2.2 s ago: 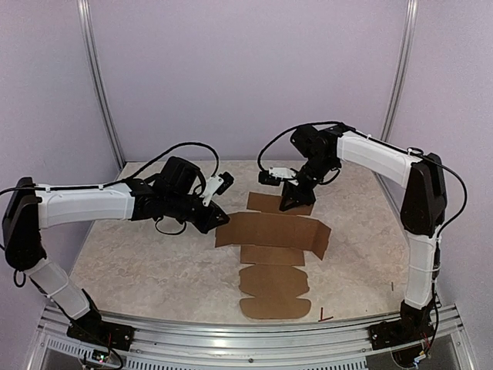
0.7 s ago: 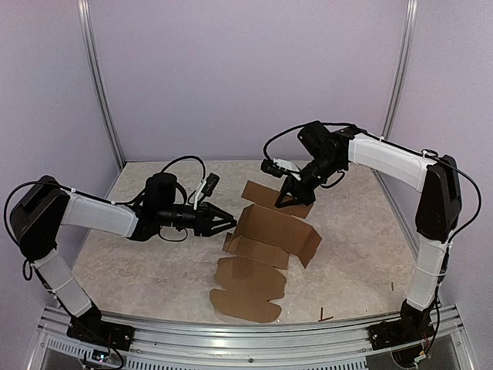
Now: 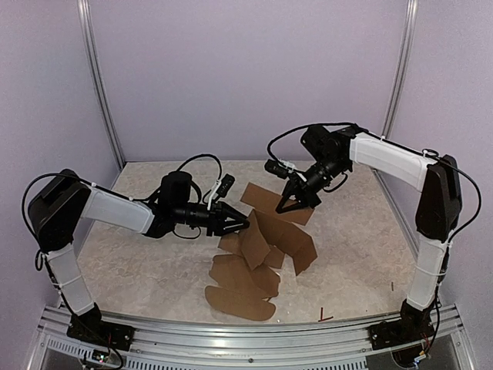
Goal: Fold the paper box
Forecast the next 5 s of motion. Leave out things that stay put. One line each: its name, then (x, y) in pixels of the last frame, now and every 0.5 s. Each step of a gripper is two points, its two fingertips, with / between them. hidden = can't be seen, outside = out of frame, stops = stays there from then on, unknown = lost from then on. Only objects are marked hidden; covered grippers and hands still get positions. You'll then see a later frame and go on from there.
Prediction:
brown cardboard box blank: (263, 251) (264, 257) (262, 260) (261, 260) (263, 261) (265, 261) (262, 264) (262, 263) (262, 264) (255, 259) (252, 255)
robot's left gripper: (247, 220)/(248, 225) (251, 224)/(251, 229) (253, 223)/(253, 224) (252, 223)/(253, 230) (258, 228)/(258, 229) (257, 232)/(257, 235) (247, 240)/(247, 241) (244, 223)/(246, 231) (250, 217)/(252, 226) (231, 218)/(244, 234) (239, 223)/(257, 239)
robot's right gripper: (277, 211)/(277, 211) (280, 216)/(280, 215) (276, 213)/(273, 208) (274, 214)/(274, 214) (276, 218)/(275, 218) (276, 218)/(276, 217) (274, 219)/(274, 219) (274, 219)/(274, 219) (273, 221)/(273, 220) (267, 217)/(267, 216) (265, 213)/(266, 213)

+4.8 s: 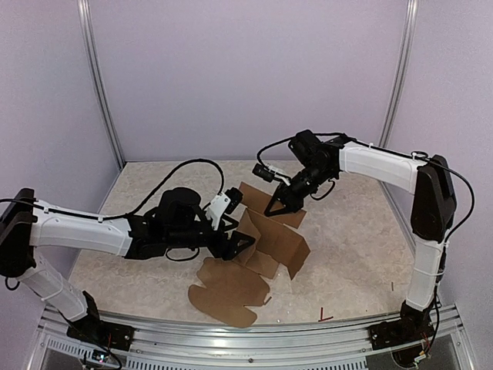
brown cardboard box blank: (252, 256) (251, 254) (255, 264) (254, 268) (253, 271) (252, 267) (252, 263) (252, 261) (252, 257) (256, 268) (257, 273)
robot's left gripper: (237, 224)/(254, 241) (240, 225)/(259, 241) (225, 220)/(242, 233) (247, 224)/(265, 237) (253, 233)/(254, 234) (237, 234)/(237, 235) (235, 222)/(235, 223) (235, 215)/(237, 217) (222, 181)/(244, 203) (181, 188)/(195, 195) (212, 215)/(218, 226)
robot's right gripper: (266, 214)/(266, 214) (267, 214)/(268, 213) (279, 221)/(285, 214) (281, 225)/(287, 217) (281, 225)/(287, 217) (285, 213)/(288, 200) (279, 225)/(282, 217) (276, 227)/(277, 226) (276, 222)/(276, 222) (275, 231)/(275, 231) (274, 234)/(274, 233)

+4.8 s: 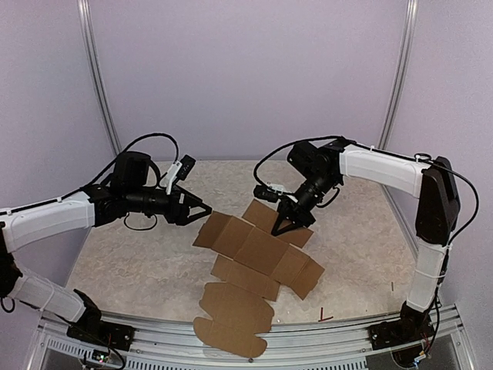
brown cardboard box blank: (257, 272) (257, 274) (258, 274) (257, 273) (255, 270) (252, 261) (253, 262) (255, 266) (257, 268) (257, 271) (259, 273)
robot's left gripper: (201, 202)/(211, 211) (219, 227)/(224, 237) (222, 231)/(227, 244) (231, 240)/(237, 253) (239, 232)/(249, 246) (238, 232)/(246, 240) (232, 220)/(235, 223) (238, 228)/(240, 230) (235, 231)/(236, 232) (228, 233)/(231, 236) (226, 241)/(227, 242)
robot's right gripper: (274, 234)/(274, 233) (274, 233)/(274, 232) (274, 233)/(273, 232) (272, 229)/(271, 228) (269, 228)/(269, 227) (268, 224)/(268, 223) (269, 225)/(269, 224) (270, 227)/(270, 227) stops

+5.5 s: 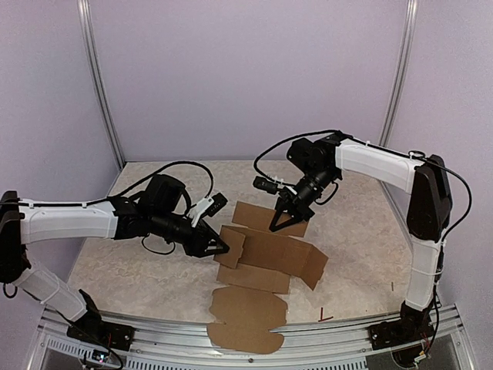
brown cardboard box blank: (261, 274) (262, 276) (262, 277) (262, 278) (261, 278) (260, 277) (258, 276) (254, 265) (255, 263) stops
robot's left gripper: (223, 243)/(228, 249) (204, 179)/(214, 187) (227, 205)/(233, 214) (234, 209)/(237, 219) (245, 207)/(246, 217) (255, 211)/(255, 218) (259, 214)/(259, 215) (249, 204)/(249, 205) (247, 198)/(247, 199) stops
robot's right gripper: (272, 229)/(272, 228) (273, 228)/(273, 227) (270, 226)/(270, 226) (269, 224)/(269, 224) (267, 226)/(267, 225) (268, 226)/(267, 225) (270, 227)/(269, 225) (304, 190)/(300, 185) (295, 205)/(292, 200) (293, 212)/(287, 205) (291, 206)/(285, 200)

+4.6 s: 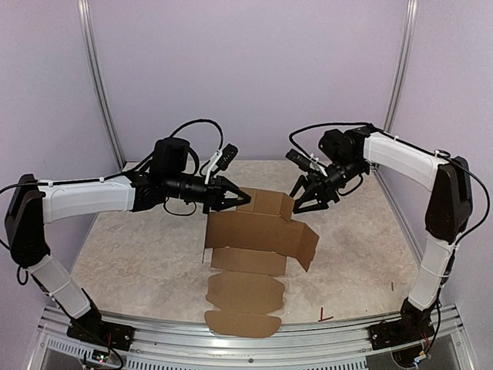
brown cardboard box blank: (255, 260) (256, 259) (257, 264) (257, 261) (258, 259) (258, 258) (256, 258) (257, 258) (258, 258) (262, 254) (267, 240)
robot's left gripper: (249, 198)/(249, 199) (249, 197)/(249, 198) (251, 202)/(251, 203) (251, 199)/(251, 199) (250, 197)/(250, 198) (250, 196)/(250, 197) (250, 197)/(250, 197) (251, 197)/(251, 198) (251, 197)/(251, 197) (244, 187)/(251, 194) (193, 214)/(208, 220)
robot's right gripper: (294, 211)/(287, 205) (291, 203)/(285, 197) (298, 193)/(297, 189) (288, 209)/(285, 202) (291, 210)/(287, 203) (283, 206)/(278, 201) (278, 206)/(274, 203) (268, 204)/(268, 203) (268, 203)/(268, 203) (270, 202)/(270, 202) (286, 187)/(286, 186)

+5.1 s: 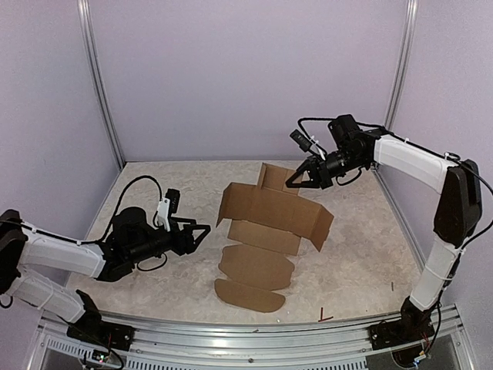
brown cardboard box blank: (267, 236) (267, 233) (267, 231) (268, 233) (268, 234) (263, 235) (255, 239) (253, 243) (254, 243) (255, 243) (257, 247)
robot's left gripper: (195, 221)/(209, 227) (226, 218)/(233, 220) (233, 225)/(234, 225) (232, 223)/(233, 223) (234, 224)/(234, 224) (231, 222)/(232, 223) (230, 204)/(233, 206) (226, 212)/(235, 216) (232, 225)/(239, 227) (236, 224)/(239, 225) (241, 229)/(245, 231)
robot's right gripper: (288, 184)/(288, 184) (292, 178)/(292, 177) (296, 180)/(295, 176) (295, 171)/(296, 161) (292, 181)/(292, 169) (291, 186)/(291, 186) (289, 196)/(289, 195) (292, 205)/(292, 204) (294, 205)/(294, 205) (294, 204)/(294, 204) (295, 211)/(296, 211)

